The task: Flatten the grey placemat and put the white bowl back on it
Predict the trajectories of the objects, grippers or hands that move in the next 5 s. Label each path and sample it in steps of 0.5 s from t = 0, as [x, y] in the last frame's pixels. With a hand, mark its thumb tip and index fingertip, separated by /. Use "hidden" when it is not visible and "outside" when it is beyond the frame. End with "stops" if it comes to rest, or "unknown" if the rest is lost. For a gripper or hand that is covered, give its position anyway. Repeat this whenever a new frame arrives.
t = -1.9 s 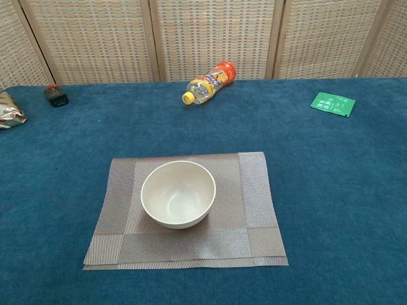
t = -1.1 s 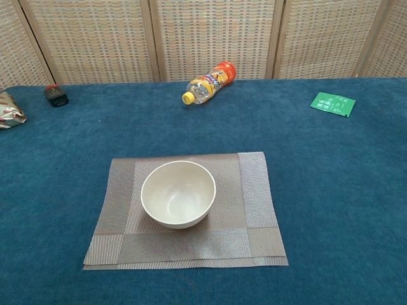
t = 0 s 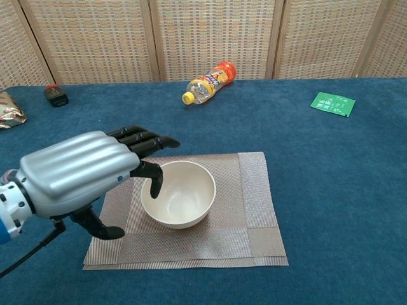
white bowl: [178, 194] [178, 194] [181, 191] [138, 165] [76, 149] [5, 165] [6, 169] [4, 169] hidden [4, 169] [4, 169]
left robot hand: [123, 233]/[154, 196] [153, 235]/[172, 210] [162, 222]/[161, 215] [121, 196]/[119, 189] [76, 177]/[72, 169] outside [0, 191]/[5, 160] outside [43, 229]/[79, 184] [75, 268]/[118, 220] [75, 268]/[117, 222]

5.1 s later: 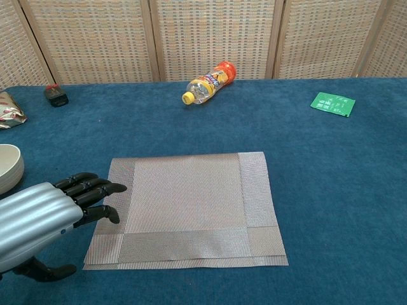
grey woven placemat: [187, 212] [187, 212] [188, 211] [189, 210] [190, 209] [191, 210] [191, 209] [188, 212] [184, 215] [181, 209] [180, 194]
left robot hand: [75, 268]/[117, 222] [85, 259]/[123, 216] [88, 262]/[128, 224] [95, 259]/[130, 226] [106, 256]/[138, 228] [104, 267]/[142, 229] [111, 255]/[141, 225] [111, 255]/[130, 238] [108, 252]/[116, 241] [101, 182]/[105, 176] [104, 121]/[107, 114]

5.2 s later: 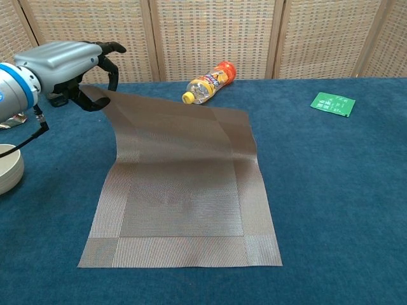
grey woven placemat: [180, 185] [178, 196] [181, 186] [183, 178] [183, 184] stops
left robot hand: [109, 100]/[111, 91] [112, 104]/[117, 97] [123, 114]/[130, 95] [128, 118]/[138, 83] [114, 110]/[127, 59] [91, 114]/[108, 54] outside outside outside outside outside
right robot hand: outside outside outside outside outside outside outside outside [320, 276]/[272, 181] [285, 279]/[246, 189] [272, 273]/[239, 190]

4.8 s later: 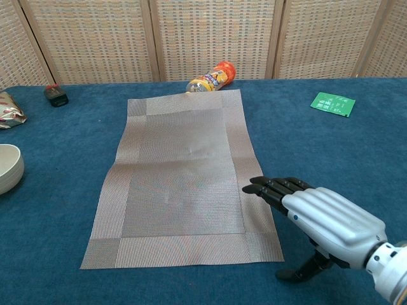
grey woven placemat: [183, 184] [183, 184] [178, 178] [177, 179] [177, 178] [178, 179] [203, 197] [254, 210] [288, 203] [291, 196] [286, 197]
right robot hand: [277, 274]/[244, 189] [266, 271]/[232, 191] [246, 237]/[223, 177] [252, 236]/[238, 207] [250, 228]/[244, 216] [254, 225]/[251, 221] [302, 231]/[296, 228] [377, 212]/[370, 206] [406, 162]/[400, 154] [394, 133]/[383, 124] outside

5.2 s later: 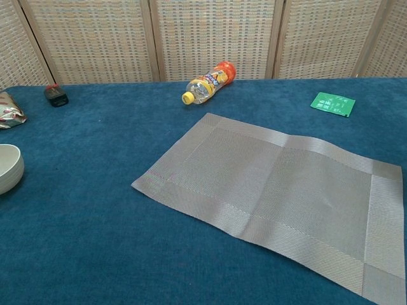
grey woven placemat: [284, 198] [284, 198] [284, 198] [284, 198] [284, 198] [286, 198] [287, 198] [283, 199] [260, 202] [230, 210] [240, 224]
left robot hand: outside [0, 162]/[22, 84] [59, 164]/[88, 106] [104, 180]/[133, 135] [123, 193]/[151, 156] [143, 189]/[166, 160] [159, 181]/[175, 163] [155, 176]/[160, 170] [130, 182]/[136, 175] [97, 213]/[104, 207] [103, 261]/[112, 255]

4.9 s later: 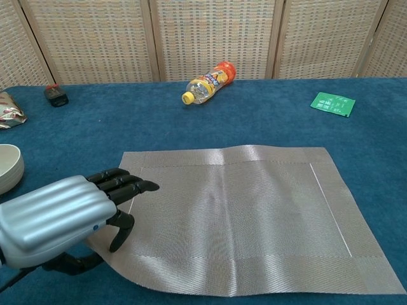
white bowl: [4, 169] [4, 169] [4, 169] [4, 169] [4, 169] [4, 169] [4, 169] [8, 164] [59, 155] [143, 157] [213, 187]
grey woven placemat: [241, 222] [237, 227] [234, 229] stops
left robot hand: [104, 256]/[112, 251] [99, 276]/[131, 240] [79, 274]/[147, 187] [35, 237]/[76, 154] [0, 203]/[4, 140] outside outside [0, 187]/[0, 178] [46, 185]/[46, 176] [125, 190]/[126, 182] [189, 219]/[191, 212]

